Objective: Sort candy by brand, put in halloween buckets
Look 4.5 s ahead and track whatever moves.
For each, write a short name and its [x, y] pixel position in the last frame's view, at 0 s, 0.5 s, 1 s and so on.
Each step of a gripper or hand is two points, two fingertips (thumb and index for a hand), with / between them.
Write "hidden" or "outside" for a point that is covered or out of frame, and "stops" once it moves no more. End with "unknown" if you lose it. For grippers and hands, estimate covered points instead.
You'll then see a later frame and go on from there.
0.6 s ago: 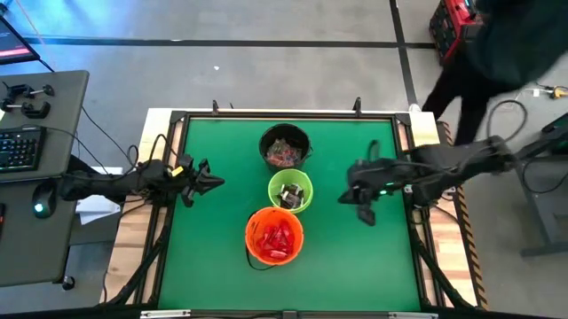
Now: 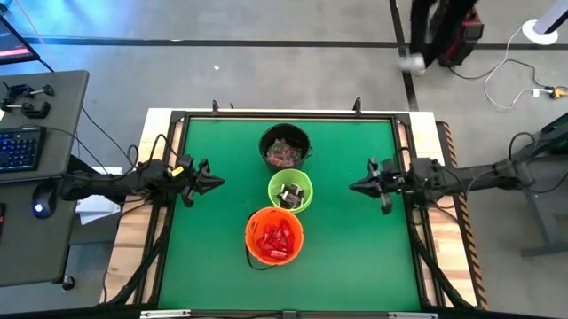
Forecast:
purple bucket: hidden hidden hidden [519, 39] [472, 13] [468, 45] [481, 54] [486, 62] [488, 70] [490, 77]
pink bucket with candy: hidden hidden hidden [497, 71] [474, 44] [499, 70] [514, 77] [522, 82] [528, 86] [534, 90]
orange jack-o'-lantern bucket: hidden hidden hidden hidden [502, 6] [443, 4] [448, 14] [458, 20] [469, 24] [481, 29]
bucket carrier's right hand (as seen in image): outside outside outside [514, 44]/[507, 48] [480, 16]/[474, 20] [494, 46]/[498, 54] [511, 53]/[513, 60] [515, 59]/[518, 66] [515, 66]/[520, 72] [516, 72]/[521, 79]
bucket carrier's left hand (as seen in image): outside outside outside outside outside outside [471, 6]/[464, 8] [479, 8]/[472, 10] [489, 11]/[482, 13] [499, 14]/[492, 16]
robot's right gripper: [350, 187]/[350, 187] [356, 189]/[356, 189] [350, 185]/[350, 185] [350, 187]/[350, 187] [359, 177]/[359, 177] stops

